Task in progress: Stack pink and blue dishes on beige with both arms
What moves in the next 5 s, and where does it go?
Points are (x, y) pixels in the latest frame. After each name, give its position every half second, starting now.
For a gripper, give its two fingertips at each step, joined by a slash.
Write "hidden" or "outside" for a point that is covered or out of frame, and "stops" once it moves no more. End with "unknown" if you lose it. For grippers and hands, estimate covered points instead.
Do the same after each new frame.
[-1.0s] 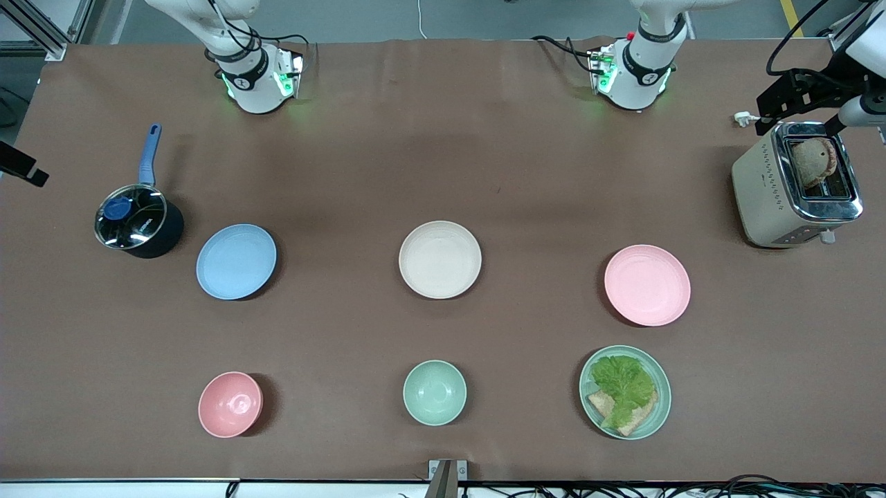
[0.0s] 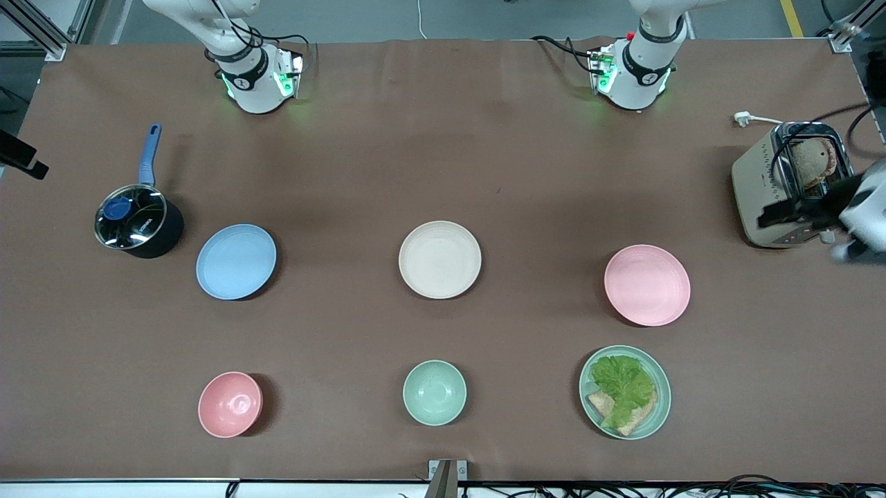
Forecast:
pink plate: (647, 285) (647, 285) (641, 283) (609, 274) (577, 265) (486, 245) (455, 252) (449, 255) (445, 257) (442, 259) hidden
blue plate: (237, 261) (237, 261) (237, 261) (237, 261) (237, 261) (241, 260) (240, 260) (295, 261) (355, 261) (413, 261) (443, 256)
robot's left gripper: (761, 223)/(810, 225) (716, 271)/(755, 280) (687, 284)/(712, 291) (679, 289)/(688, 292) (624, 273)/(626, 273) (525, 242)/(527, 243) (492, 249)/(493, 249) (484, 255)/(488, 254) (497, 271)/(528, 266) (633, 257)/(685, 248) (727, 191)/(791, 191)
robot's right gripper: outside/(43, 173) (12, 178)/(66, 183) (115, 250)/(155, 245) (165, 275)/(193, 263) (192, 278)/(214, 268) (210, 271)/(215, 269) (205, 268)/(207, 267) (195, 260)/(197, 260) (279, 266)/(281, 266) (377, 258)/(380, 258) (406, 252)/(409, 252)

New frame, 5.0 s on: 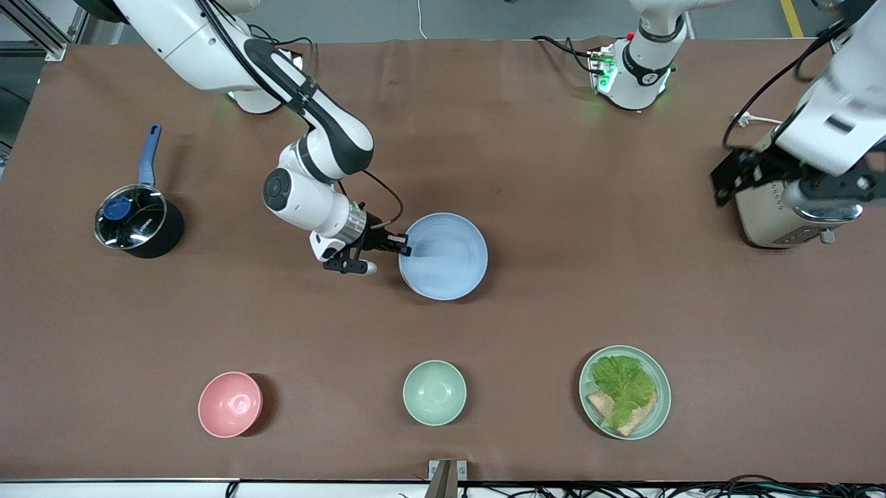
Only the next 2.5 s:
robot's left gripper: (722, 199)/(785, 197) (751, 152)/(815, 154) (737, 136)/(802, 139) (740, 140)/(804, 142) (748, 154)/(809, 154) (760, 155)/(823, 156)
robot's right gripper: (406, 252)/(408, 253) (406, 248)/(408, 249) (400, 248)/(413, 249) (355, 268)/(385, 270) (205, 268)/(245, 275) (52, 218)/(99, 230)

